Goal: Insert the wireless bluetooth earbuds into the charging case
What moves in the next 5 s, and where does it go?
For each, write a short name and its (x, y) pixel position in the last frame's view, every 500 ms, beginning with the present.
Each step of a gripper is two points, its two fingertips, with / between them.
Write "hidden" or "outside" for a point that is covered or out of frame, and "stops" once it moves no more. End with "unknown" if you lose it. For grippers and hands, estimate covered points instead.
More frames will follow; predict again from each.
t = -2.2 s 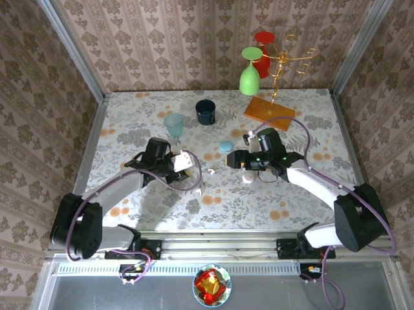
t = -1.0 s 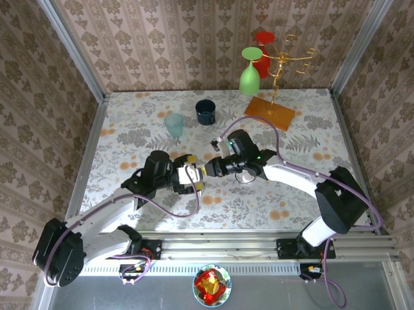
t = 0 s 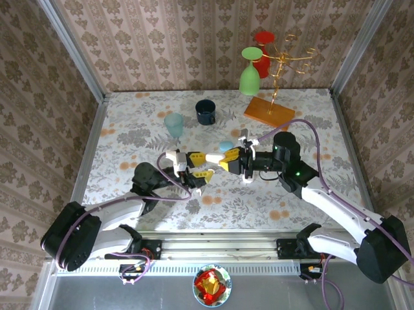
white charging case: (215, 158) (214, 161) (243, 190) (245, 192) (246, 192) (246, 192) hidden hidden hidden (222, 183) (218, 188)
robot's left gripper: (210, 159)/(212, 171) (212, 166)/(213, 167) (214, 162)/(215, 167) (208, 152)/(215, 170) (202, 155)/(211, 174) (198, 157)/(207, 175) (193, 154)/(203, 173) (192, 154)/(202, 173) (189, 153)/(200, 174) (203, 164)/(208, 188) (214, 179)/(214, 199)
robot's right gripper: (221, 161)/(221, 158) (219, 165)/(219, 161) (221, 151)/(225, 145) (238, 158)/(250, 155) (240, 189)/(254, 183) (239, 194)/(254, 185) (237, 196)/(248, 190) (235, 196)/(246, 191) (234, 193)/(242, 189) (223, 188)/(228, 184) (220, 194)/(223, 189)

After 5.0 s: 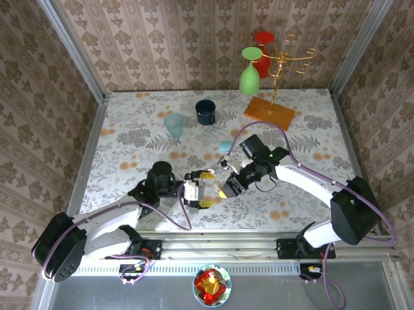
white charging case: (218, 188) (218, 190) (216, 191) (214, 189) (214, 186) (216, 178) (216, 169) stops
robot's left gripper: (214, 179)/(214, 199) (218, 184)/(218, 198) (218, 188)/(218, 194) (211, 184)/(212, 189) (210, 188)/(210, 192) (210, 171)/(214, 190) (209, 160)/(215, 180) (211, 164)/(215, 178) (213, 166)/(216, 177) (215, 171)/(216, 176) (214, 169)/(215, 173)
robot's right gripper: (220, 194)/(223, 189) (219, 196)/(222, 192) (221, 197)/(224, 193) (219, 186)/(224, 173) (216, 191)/(216, 184) (218, 181)/(219, 176) (219, 172)/(220, 168) (217, 175)/(218, 171) (217, 175)/(217, 171) (217, 175)/(218, 170) (217, 169)/(221, 159)

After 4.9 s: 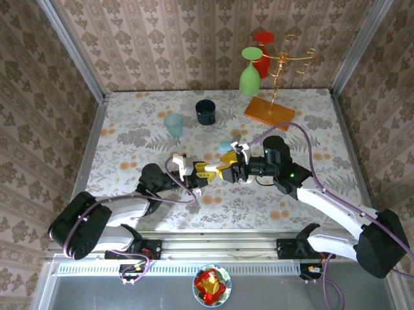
white charging case: (213, 168) (212, 167) (211, 165) (194, 156) (179, 149) stops
white earbud: hidden hidden hidden hidden (211, 171) hidden hidden hidden hidden hidden (215, 183)
robot's left gripper: (214, 169)/(215, 173) (214, 169)/(215, 173) (213, 168)/(214, 173) (194, 154)/(196, 158) (179, 152)/(182, 155) stops
robot's right gripper: (217, 169)/(221, 159) (216, 161)/(222, 152) (215, 160)/(222, 150) (222, 151)/(233, 146) (210, 170)/(219, 170) (209, 171)/(217, 172) (210, 170)/(216, 171) (211, 171)/(216, 171) (221, 170)/(224, 169) (212, 180)/(218, 176) (209, 177)/(217, 172)

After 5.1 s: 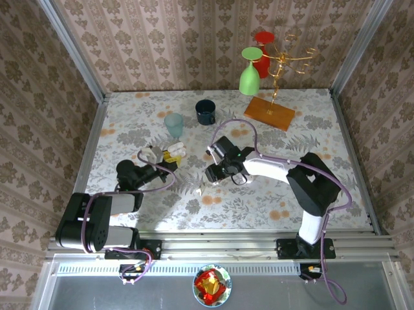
white charging case: (177, 150) (176, 150) (175, 150) (176, 151) (176, 151) (177, 152) (183, 154) (196, 158) (209, 157) (214, 156) (214, 156)
white earbud: (215, 183) hidden hidden (216, 189) (217, 190) (217, 188) (220, 171) (220, 155) stops
robot's left gripper: (178, 153)/(180, 156) (177, 154)/(180, 157) (177, 154)/(179, 157) (177, 154)/(179, 157) (177, 154)/(180, 157) (177, 154)/(180, 157) (185, 158)/(187, 162) (195, 161)/(197, 164) (212, 161)/(213, 165) (214, 159)/(215, 163) (215, 160)/(216, 164)
robot's right gripper: (209, 175)/(218, 171) (203, 178)/(211, 174) (211, 187)/(219, 184) (212, 184)/(218, 181) (213, 188)/(217, 186) (214, 187)/(217, 186) (221, 167)/(224, 166) (221, 149)/(225, 148) (222, 148)/(225, 146) (221, 150)/(224, 148) (220, 151)/(223, 150)

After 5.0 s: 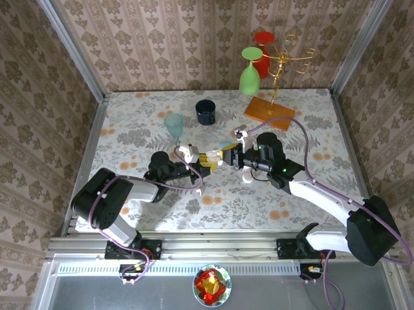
white charging case: (214, 156) (213, 156) (194, 149) (177, 144) (174, 145) (174, 147) (179, 149) (191, 157) (202, 162) stops
white earbud: (219, 153) (217, 156) (198, 149) (181, 144) (178, 145) (178, 146) (183, 149) (195, 158) hidden hidden hidden
white earbud: (199, 191) (199, 191) (199, 191) (199, 191) (199, 191) (200, 187) (205, 177) (207, 158) (201, 155) (198, 157) (197, 157)
robot's left gripper: (215, 160)/(216, 164) (214, 159)/(216, 163) (206, 155)/(208, 159) (177, 148)/(179, 151) (174, 149)/(177, 152) (174, 149)/(177, 152) (176, 150)/(178, 153) (193, 161)/(194, 165) (202, 165)/(204, 169) (204, 162)/(206, 166) (205, 162)/(206, 166)
robot's right gripper: (220, 151)/(223, 149) (219, 154)/(222, 152) (219, 153)/(227, 149) (208, 171)/(216, 170) (195, 188)/(202, 187) (197, 190)/(201, 189) (203, 184)/(207, 184) (210, 155)/(213, 154) (202, 152)/(205, 150) (200, 157)/(202, 155) (198, 157)/(200, 155)

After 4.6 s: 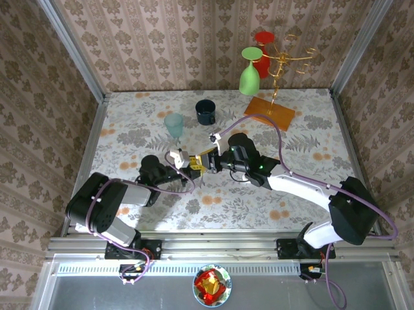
white charging case: (205, 162) (205, 163) (206, 163) (206, 163) (205, 162) (204, 162) (203, 162) (200, 158) (193, 151) (180, 146) (180, 146)
white earbud: hidden hidden hidden hidden hidden hidden hidden hidden (197, 152) (185, 146) (184, 146)
white earbud: (197, 157) (196, 157) (197, 159) (197, 159) hidden hidden hidden hidden (209, 187) stops
robot's left gripper: (205, 162)/(206, 165) (205, 162)/(206, 166) (205, 163)/(206, 167) (205, 163)/(206, 167) (205, 162)/(206, 166) (204, 163)/(206, 167) (204, 163)/(205, 167) (202, 162)/(203, 166) (193, 154)/(195, 157) (181, 149)/(184, 152) (180, 149)/(183, 152)
robot's right gripper: (199, 157)/(202, 155) (198, 157)/(200, 155) (198, 159)/(201, 157) (198, 161)/(203, 157) (197, 158)/(201, 156) (196, 161)/(199, 159) (199, 160)/(201, 159) (199, 163)/(204, 159) (205, 165)/(213, 160) (211, 176)/(218, 177) (206, 179)/(212, 179)

